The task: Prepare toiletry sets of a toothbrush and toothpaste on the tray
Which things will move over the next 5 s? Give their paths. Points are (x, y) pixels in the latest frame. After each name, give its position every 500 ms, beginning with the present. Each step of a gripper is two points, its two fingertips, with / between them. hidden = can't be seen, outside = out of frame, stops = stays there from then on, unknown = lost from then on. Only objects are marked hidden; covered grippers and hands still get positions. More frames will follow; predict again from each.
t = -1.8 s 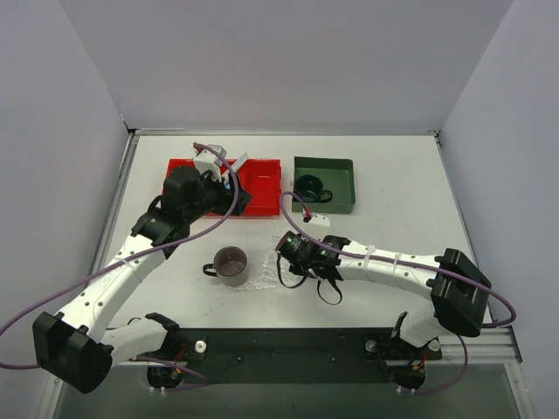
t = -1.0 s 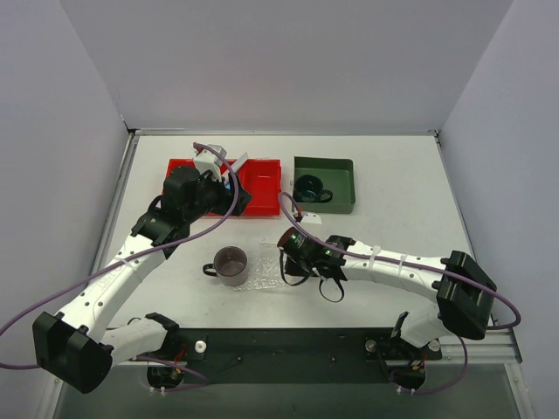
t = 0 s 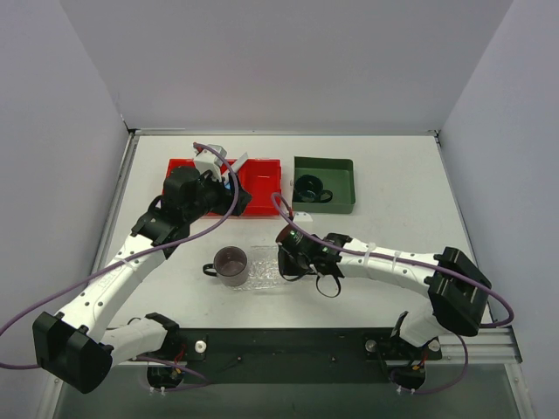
robot's right gripper: (283, 269)/(284, 269) (281, 267)/(282, 267) (279, 267)/(283, 267) (276, 266)/(289, 265) (308, 232)/(321, 233) (341, 190)/(348, 191) (337, 179)/(343, 180) (324, 181)/(329, 182) (320, 184)/(325, 184) (319, 186)/(323, 186) (319, 188)/(321, 188)

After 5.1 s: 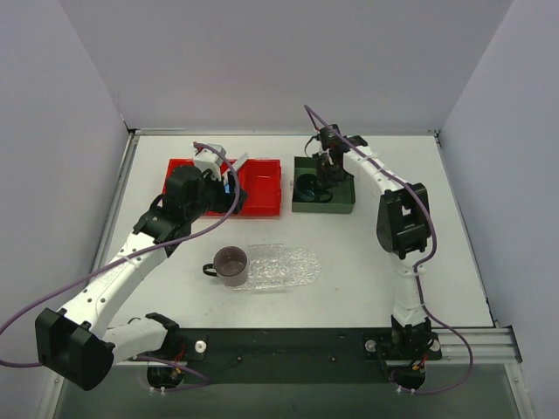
dark green mug: (310, 188) (311, 185) (312, 178) (321, 177) (316, 204) (311, 232) (306, 255) (305, 255) (303, 256) stops
robot's right gripper: (320, 188)/(320, 188) (320, 188)/(321, 188) (323, 175)/(324, 175) (331, 177)/(332, 177) (323, 217)/(323, 217) (324, 250)/(324, 250) (316, 246)/(317, 246) (317, 248)/(317, 248) (314, 249)/(314, 249) stops

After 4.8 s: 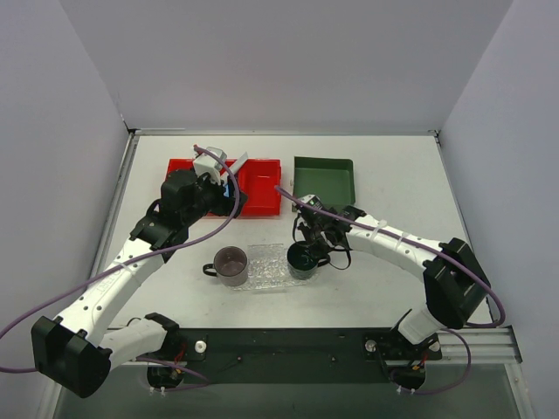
robot's left gripper: (224, 189)/(247, 196) (224, 189)/(247, 196) (223, 189)/(247, 195) (223, 189)/(246, 195) (218, 188)/(242, 194) (222, 150)/(246, 158) (232, 151)/(251, 161) (235, 154)/(252, 163) (238, 159)/(243, 162) (243, 159)/(243, 159) (236, 144)/(236, 144)
robot's right gripper: (314, 253)/(315, 253) (314, 253)/(314, 253) (312, 253)/(318, 251) (307, 250)/(319, 245) (311, 242)/(324, 238) (318, 236)/(330, 233) (323, 242)/(335, 240) (322, 246)/(334, 244) (324, 245)/(335, 243) (327, 248)/(338, 246) (331, 247)/(342, 245)

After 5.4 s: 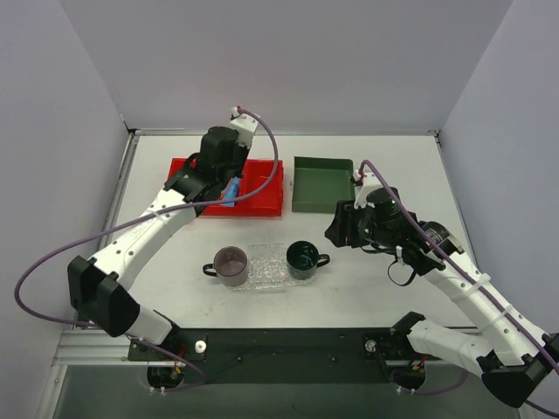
white toothpaste tube with orange cap: hidden (273, 231) (277, 238) (281, 245) (282, 247) (282, 247) (294, 247) (300, 239) (283, 240) (274, 238) (273, 234)
robot's left gripper: (236, 154)/(236, 154) (268, 207)/(268, 207) (285, 224)/(285, 224) (286, 229)/(286, 229) (287, 232)/(287, 232) (287, 234)/(287, 234) (287, 220)/(289, 241) (244, 181)/(262, 196) (208, 176)/(234, 181) stops
robot's right gripper: (327, 233)/(338, 231) (313, 234)/(322, 230) (297, 233)/(302, 228) (290, 233)/(294, 228) (289, 231)/(290, 229) (288, 232)/(288, 232) (299, 228)/(299, 228) (308, 223)/(308, 223) (281, 232)/(281, 232) (275, 223)/(275, 223) (273, 223)/(273, 223)

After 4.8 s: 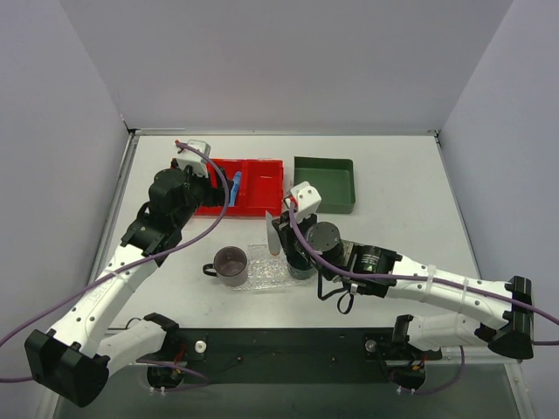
white toothpaste tube with orange cap: (273, 233) (272, 236) (271, 237) (270, 237) (270, 238) (271, 240) (270, 241) (270, 243) (270, 246) stops
robot's right gripper: (273, 221)/(273, 221) (272, 223)/(272, 223) (270, 225)/(270, 225) (268, 224)/(268, 224) (268, 224)/(268, 224) (269, 227)/(269, 227) (268, 228)/(268, 228) (268, 231)/(268, 231) (267, 233)/(267, 233) stops

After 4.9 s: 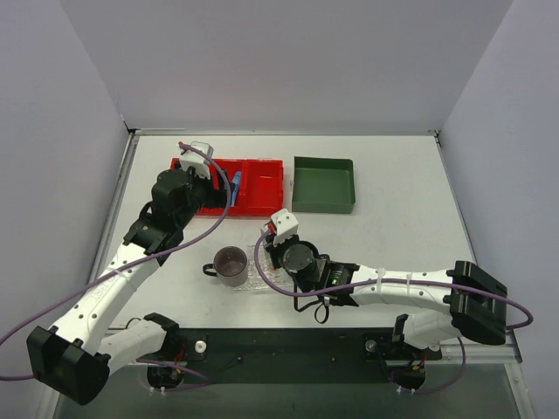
robot's left gripper: (208, 178)/(234, 183) (208, 178)/(234, 184) (208, 178)/(234, 184) (210, 179)/(236, 184) (203, 178)/(228, 182) (219, 177)/(234, 180) (220, 183)/(234, 184) (221, 193)/(235, 195) stops
robot's right gripper: (267, 237)/(267, 237) (264, 238)/(269, 236) (262, 241)/(275, 233) (264, 238)/(281, 228) (289, 222)/(303, 215) (320, 225)/(333, 221) (329, 231)/(342, 226) (329, 232)/(342, 228) (326, 234)/(338, 230) stops

